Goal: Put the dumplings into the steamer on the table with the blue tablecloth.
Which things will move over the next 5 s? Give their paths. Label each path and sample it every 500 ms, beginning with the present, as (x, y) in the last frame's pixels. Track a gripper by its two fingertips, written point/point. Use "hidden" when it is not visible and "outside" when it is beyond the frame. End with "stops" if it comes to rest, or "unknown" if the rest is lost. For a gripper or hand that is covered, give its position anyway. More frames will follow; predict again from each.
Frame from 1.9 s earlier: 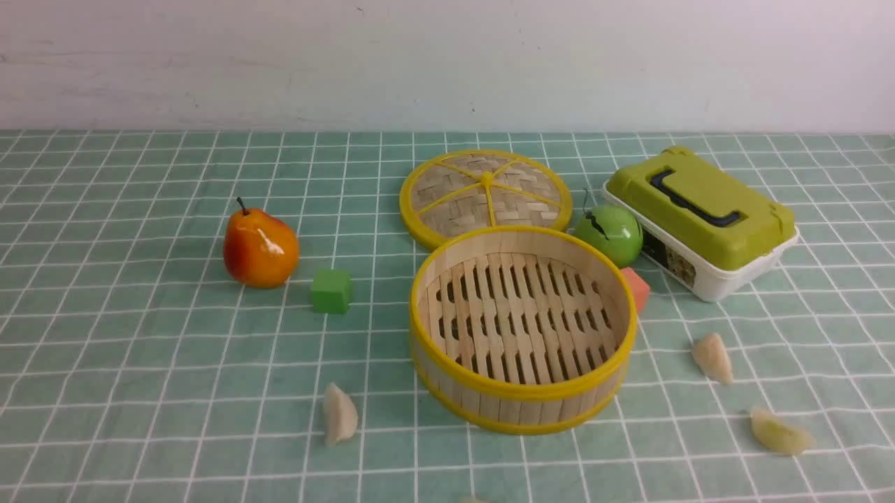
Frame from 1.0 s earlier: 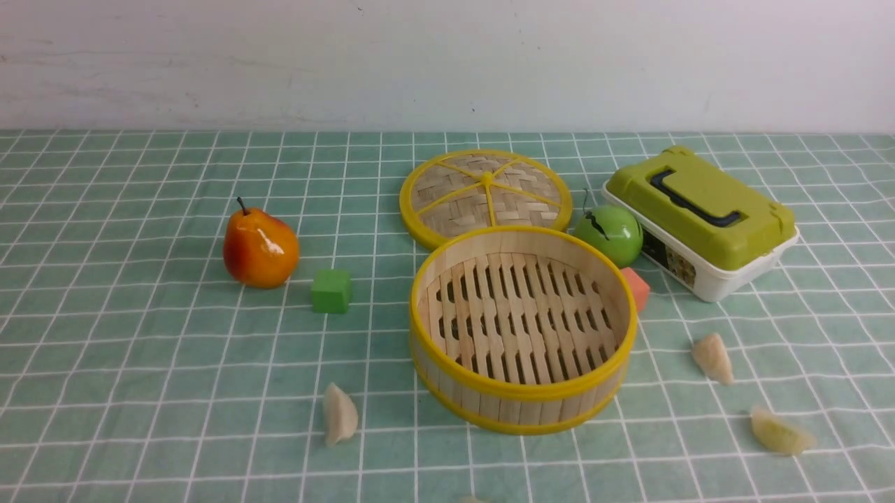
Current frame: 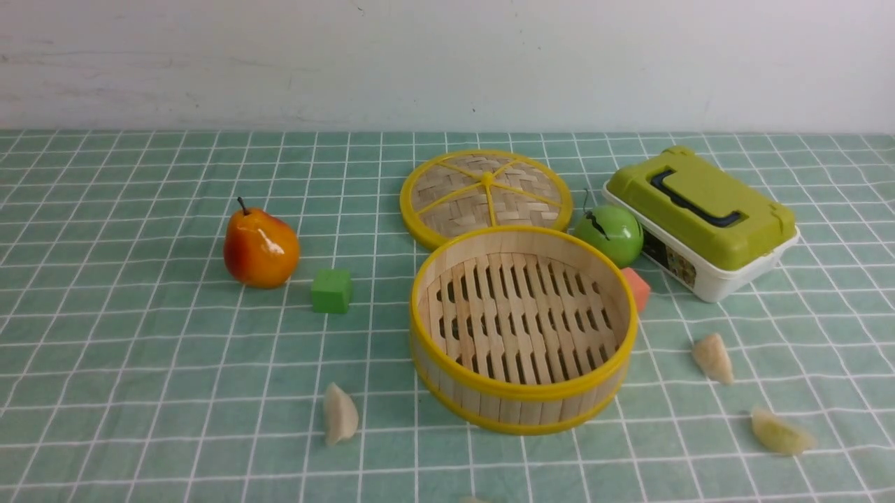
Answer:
white dumpling: (340, 415) (340, 415) (340, 415) (340, 415) (340, 415) (340, 415) (391, 379) (455, 334) (519, 289) (534, 284) (538, 288)
robot's left gripper: outside outside outside outside (110, 452)/(110, 452) (291, 385)/(352, 398) (341, 412)/(365, 415) (417, 265)/(444, 270) (532, 264)/(551, 265) (506, 278)/(559, 282) (473, 222)/(544, 232)

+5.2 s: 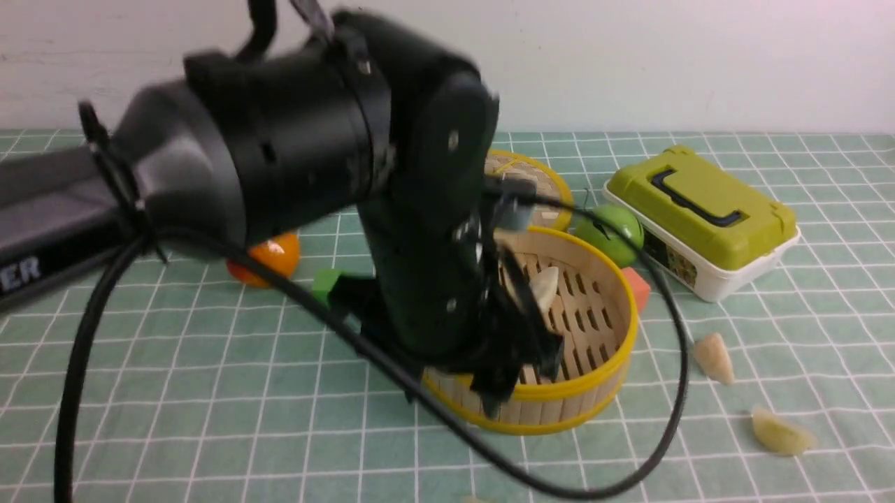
pale green dumpling: (473, 502) hidden hidden (466, 263) (468, 295) stops
pinkish beige dumpling: (713, 358) (713, 358) (713, 358) (713, 358) (713, 358) (713, 358) (713, 358) (713, 358) (700, 309) (599, 328) (502, 359)
robot's left gripper: (424, 366)/(495, 388) outside outside (483, 257)/(509, 258) (468, 290)/(492, 293) (436, 157)/(483, 162) (251, 125)/(251, 125) (155, 436)/(155, 436) (152, 450)/(153, 450) (158, 442)/(158, 442) (157, 443)/(157, 443)
robot's right gripper: outside outside outside outside outside (853, 399)/(868, 392) (772, 329)/(789, 328) (697, 355)/(748, 349) (717, 334)/(741, 329) (504, 327)/(526, 317) (485, 339)/(526, 319)

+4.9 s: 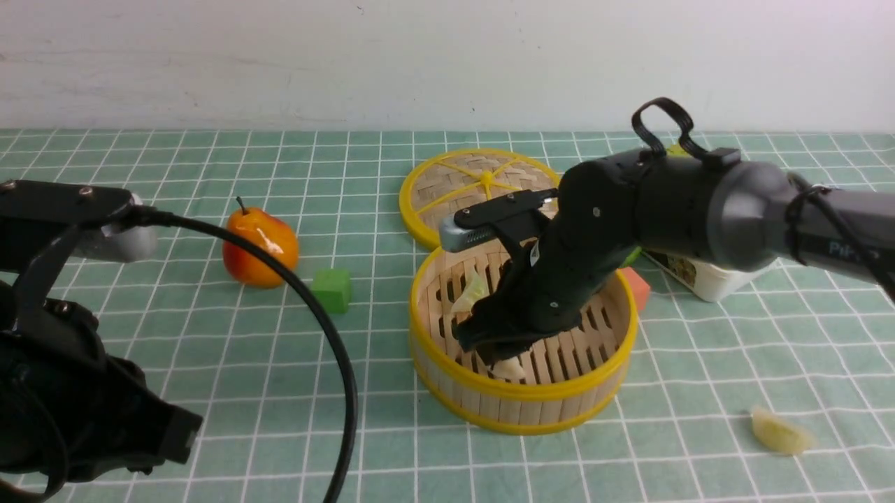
pale green dumpling: (780, 433) hidden (782, 437) (719, 392) (598, 327) (578, 349) stops
robot's left gripper: (158, 442)/(158, 442) (169, 462)/(171, 463) (202, 475)/(205, 476) (202, 472)/(206, 474) (208, 457)/(213, 460) (156, 437)/(161, 439) outside outside stops
robot's right gripper: (483, 355)/(517, 339) (679, 349)/(730, 324) (767, 434)/(813, 416) (740, 373)/(763, 364) (569, 337)/(589, 329) (571, 302)/(611, 286) (722, 255)/(722, 255) (820, 283)/(820, 282) (819, 308)/(820, 308) outside outside

